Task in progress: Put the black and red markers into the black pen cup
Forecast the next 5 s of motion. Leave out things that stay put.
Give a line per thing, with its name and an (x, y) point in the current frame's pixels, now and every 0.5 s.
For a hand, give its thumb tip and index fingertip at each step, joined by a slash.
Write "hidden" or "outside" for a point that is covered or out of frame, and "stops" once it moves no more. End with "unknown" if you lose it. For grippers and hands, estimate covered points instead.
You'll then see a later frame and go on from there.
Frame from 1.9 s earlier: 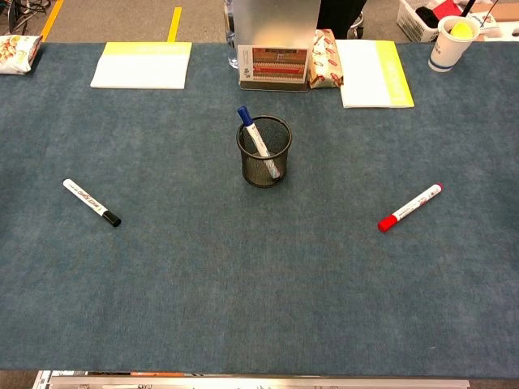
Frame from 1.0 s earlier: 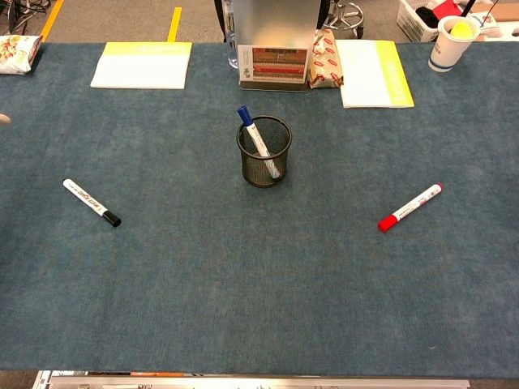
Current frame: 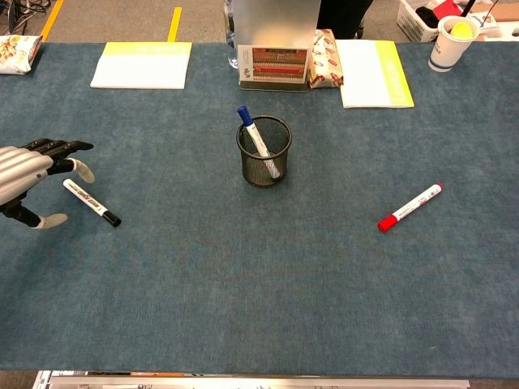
black-capped marker: (92, 203) (92, 203) (92, 203) (92, 203) (92, 203) (92, 203) (91, 203) (91, 203) (89, 205) (91, 204) (95, 187)
left robot hand: (66, 217)/(92, 181) (79, 223)/(104, 193) (88, 224)/(110, 200) (96, 229)/(117, 206) (100, 227)/(116, 210) (103, 226)/(116, 212) (104, 224)/(114, 213) (104, 224)/(113, 214) (104, 224)/(111, 215) (107, 221)/(113, 213) (107, 199)/(114, 189)

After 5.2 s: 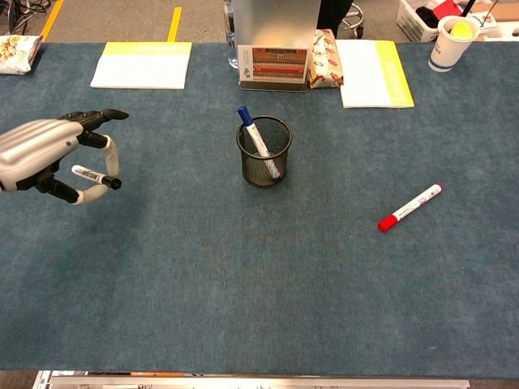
black-capped marker: (96, 177) (127, 131) (180, 98) (219, 92) (241, 102) (260, 112) (271, 126) (274, 150) stops
left robot hand: (107, 186)/(114, 175) (136, 132)/(141, 117) (186, 88)/(188, 71) (224, 77)/(224, 58) (247, 87)/(246, 69) (266, 97)/(265, 81) (272, 109)/(270, 80) (261, 128)/(259, 67) (186, 125)/(201, 50) (11, 148)/(31, 84) outside
right robot hand: outside outside outside outside outside outside outside outside outside (517, 199)/(509, 134) (455, 229)/(418, 174)

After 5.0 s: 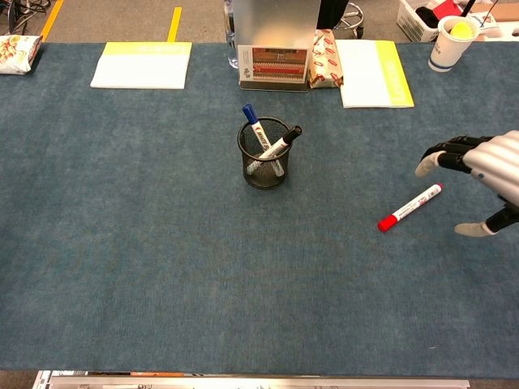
red-capped marker: (410, 207) (410, 207) (410, 207) (410, 207) (411, 207) (411, 207) (414, 210) (414, 210) (416, 212) (407, 212) (366, 211)
right robot hand: (455, 229)/(418, 174) (418, 236)/(387, 199) (411, 224)/(389, 203) (410, 227)/(388, 207) (405, 230)/(386, 213) (402, 232)/(386, 218) (401, 231)/(389, 221) (403, 233)/(390, 223) (403, 233)/(395, 225) (394, 233)/(387, 224) (351, 229)/(346, 218)

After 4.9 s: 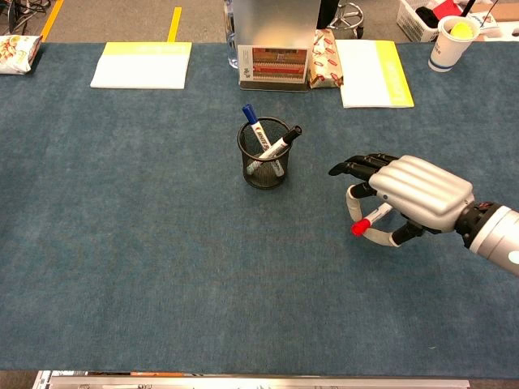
black-capped marker: (274, 150) (274, 150) (274, 150) (274, 150) (274, 150) (274, 150) (274, 150) (274, 150) (268, 156) stops
red-capped marker: (379, 212) (314, 207) (266, 190) (241, 166) (230, 144) (252, 127) (262, 130) (269, 133) (264, 153) (263, 157) (263, 157)
blue-capped marker: (263, 140) (263, 140) (263, 140) (263, 140) (263, 140) (263, 140) (263, 140) (263, 140) (256, 146) stops
right robot hand: (363, 232)/(358, 220) (304, 218)/(299, 206) (259, 196)/(255, 182) (232, 169)/(229, 152) (219, 142)/(216, 123) (240, 120)/(238, 101) (254, 122)/(253, 104) (267, 125)/(267, 108) (275, 144)/(269, 55) (324, 160)/(299, 54) (437, 169)/(388, 83)

